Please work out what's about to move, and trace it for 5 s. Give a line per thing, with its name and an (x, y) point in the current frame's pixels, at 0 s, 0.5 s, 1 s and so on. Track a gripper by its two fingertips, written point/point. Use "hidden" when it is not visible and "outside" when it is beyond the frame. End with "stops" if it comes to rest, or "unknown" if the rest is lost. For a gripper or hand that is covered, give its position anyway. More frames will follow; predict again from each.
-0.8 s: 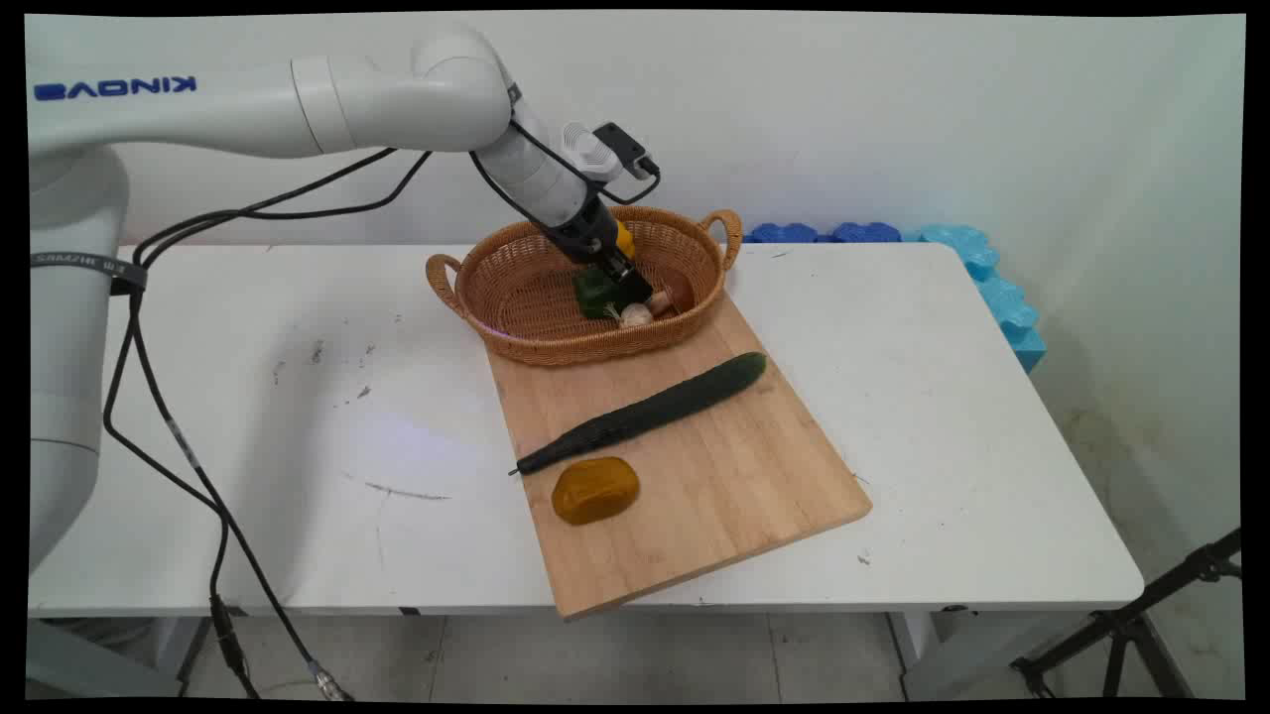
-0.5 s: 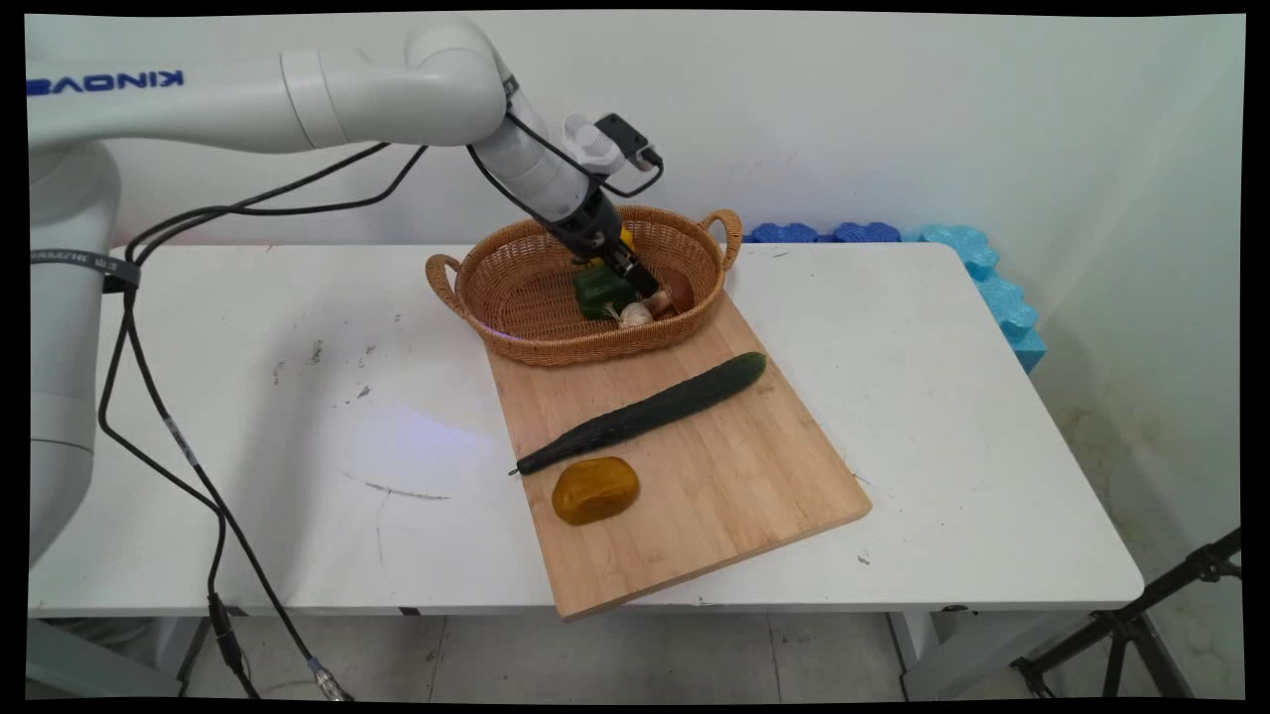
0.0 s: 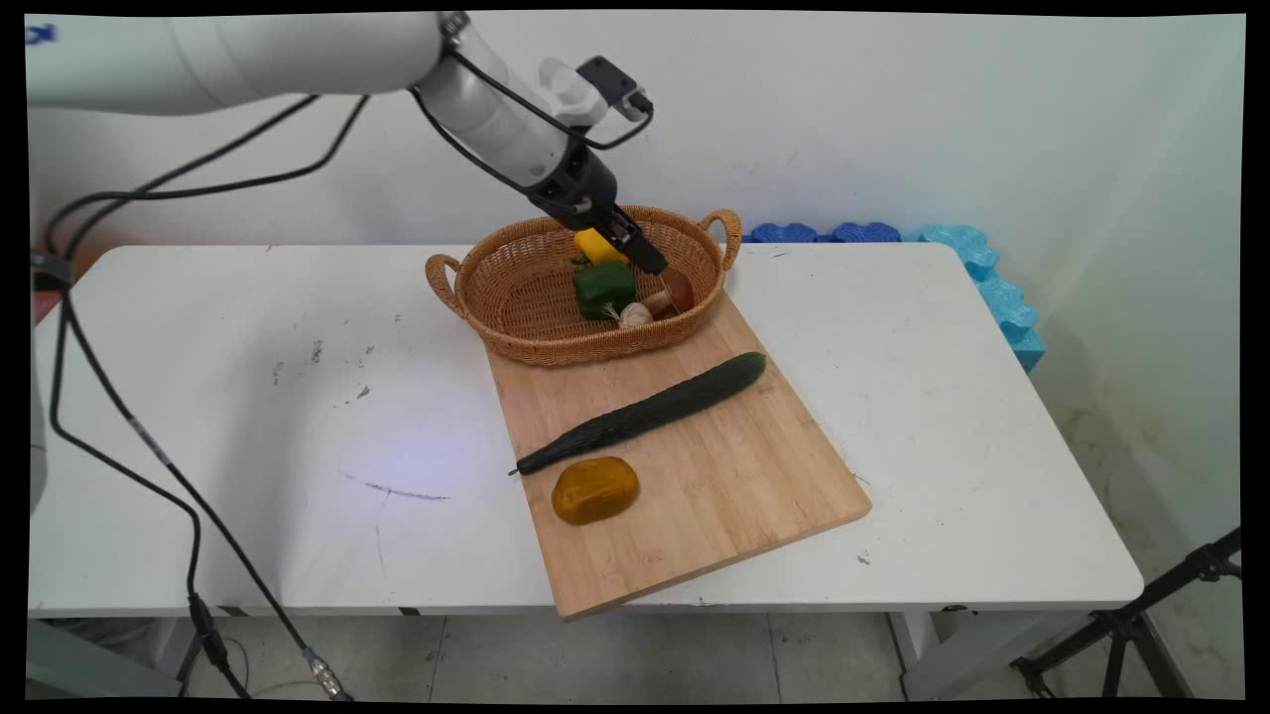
long dark green cucumber: (643, 415) (643, 415) (643, 415) (643, 415) (644, 415) (650, 411) (656, 384) (625, 319) (575, 264) (558, 254) (566, 264)
black two-finger gripper: (655, 274)/(663, 262) (643, 334)/(656, 321) (631, 395)/(649, 381) (645, 423)/(641, 393) (654, 442)/(636, 404) (654, 431)/(642, 403) (659, 407)/(648, 377) (630, 341)/(620, 312) (585, 281)/(574, 255) (571, 266)/(559, 243) (579, 274)/(568, 253)

